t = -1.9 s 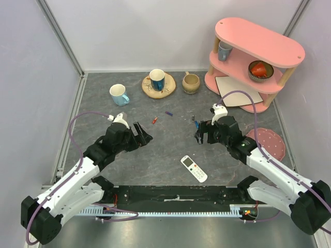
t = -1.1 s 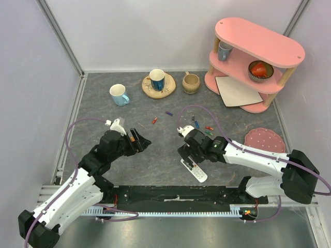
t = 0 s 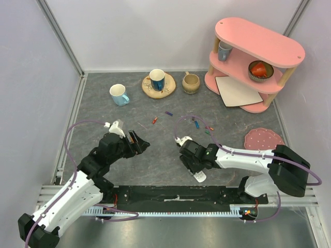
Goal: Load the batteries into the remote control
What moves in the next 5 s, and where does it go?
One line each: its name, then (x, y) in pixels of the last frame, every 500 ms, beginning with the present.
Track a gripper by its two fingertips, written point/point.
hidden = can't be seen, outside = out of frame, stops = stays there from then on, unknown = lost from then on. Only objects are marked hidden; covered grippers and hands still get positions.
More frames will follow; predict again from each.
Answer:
white remote control: (193, 169) (175, 157) (160, 148) (155, 146) (157, 146) (157, 146) (157, 146) (157, 146) (157, 146) (156, 130) (152, 128)
robot's left gripper: (137, 147)/(149, 144) (124, 142)/(135, 136) (118, 143)/(129, 136) (118, 144)/(129, 137) (131, 147)/(145, 140) (146, 147)/(162, 142) (147, 147)/(162, 142) (148, 147)/(163, 143) (152, 145)/(161, 143) (153, 128)/(161, 125) (151, 128)/(155, 129)
robot's right gripper: (190, 171)/(197, 166) (163, 148)/(171, 146) (156, 145)/(165, 146) (153, 144)/(168, 146) (171, 140)/(188, 137) (187, 147)/(203, 144) (187, 148)/(203, 145) (188, 149)/(204, 146) (189, 149)/(205, 146) (189, 142)/(206, 139) (174, 140)/(187, 134)

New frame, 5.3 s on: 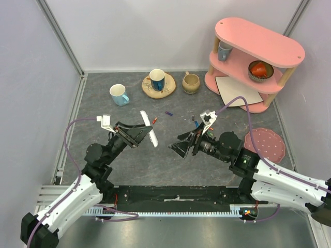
white remote control: (149, 129) (153, 131) (155, 134) (155, 133) (155, 133) (160, 135) (176, 128) (180, 130) (178, 132) (176, 133) (175, 133)
robot's left gripper: (150, 124)/(152, 126) (156, 127)/(156, 130) (158, 129)/(157, 132) (158, 129)/(157, 132) (158, 129)/(157, 132) (156, 125)/(154, 131) (153, 123)/(161, 122) (161, 128)/(173, 127) (168, 126)/(179, 125) (172, 124)/(181, 123) (176, 124)/(180, 123)
robot's right gripper: (168, 145)/(177, 137) (163, 148)/(168, 139) (158, 150)/(162, 140) (154, 150)/(157, 142) (153, 150)/(155, 145) (160, 152)/(162, 146) (179, 140)/(187, 134) (181, 141)/(189, 136) (180, 143)/(188, 138) (177, 145)/(185, 140) (176, 145)/(184, 140)

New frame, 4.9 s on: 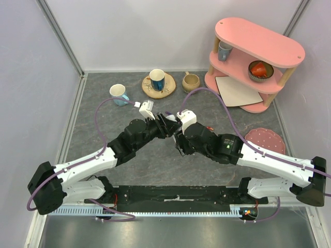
white remote control: (175, 133) (175, 133) (171, 132) (162, 134) (153, 136) (156, 135) (158, 136) stops
robot's left gripper: (174, 124)/(181, 123) (179, 123)/(182, 122) (174, 123)/(177, 123) (158, 126)/(160, 126) (153, 127)/(155, 127) (158, 126)/(159, 126) (161, 127)/(163, 127) (164, 128)/(165, 128) stops
robot's right gripper: (176, 145)/(184, 140) (176, 145)/(184, 140) (174, 142)/(190, 133) (183, 143)/(197, 138) (169, 147)/(180, 141) (161, 145)/(174, 135) (160, 152)/(172, 140) (162, 150)/(168, 143) (162, 150)/(169, 143) (163, 150)/(169, 143) (163, 152)/(171, 143)

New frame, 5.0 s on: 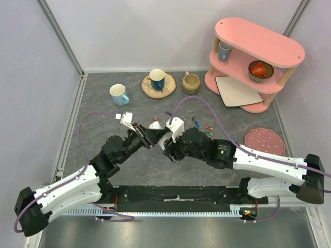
white remote control: (160, 137) (158, 136) (158, 135) (157, 132) (155, 131) stops
robot's left gripper: (164, 130)/(166, 130) (161, 128)/(163, 128) (158, 127)/(161, 127) (157, 123)/(159, 123) (154, 123)/(157, 123) stops
robot's right gripper: (163, 151)/(170, 143) (163, 150)/(177, 138) (172, 144)/(186, 138) (169, 144)/(176, 143) (165, 139)/(169, 140) (164, 139)/(167, 140) stops

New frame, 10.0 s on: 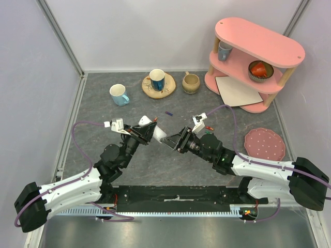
white remote control: (153, 130) (153, 130) (153, 130) (148, 130) (151, 130) (153, 126) (151, 123) (152, 124) stops
robot's left gripper: (153, 121)/(156, 122) (153, 121)/(155, 122) (152, 121)/(155, 121) (147, 122)/(150, 122) (151, 121)/(154, 122) (153, 118)/(156, 119) (149, 115)/(152, 115) (151, 116)/(154, 116) stops
robot's right gripper: (161, 139)/(165, 140) (161, 139)/(165, 140) (161, 138)/(166, 140) (173, 133)/(185, 132) (175, 135)/(187, 133) (166, 133)/(172, 132) (163, 130)/(168, 129) (165, 127)/(169, 127) (164, 127)/(168, 127) (164, 132)/(168, 131) (164, 132)/(168, 132)

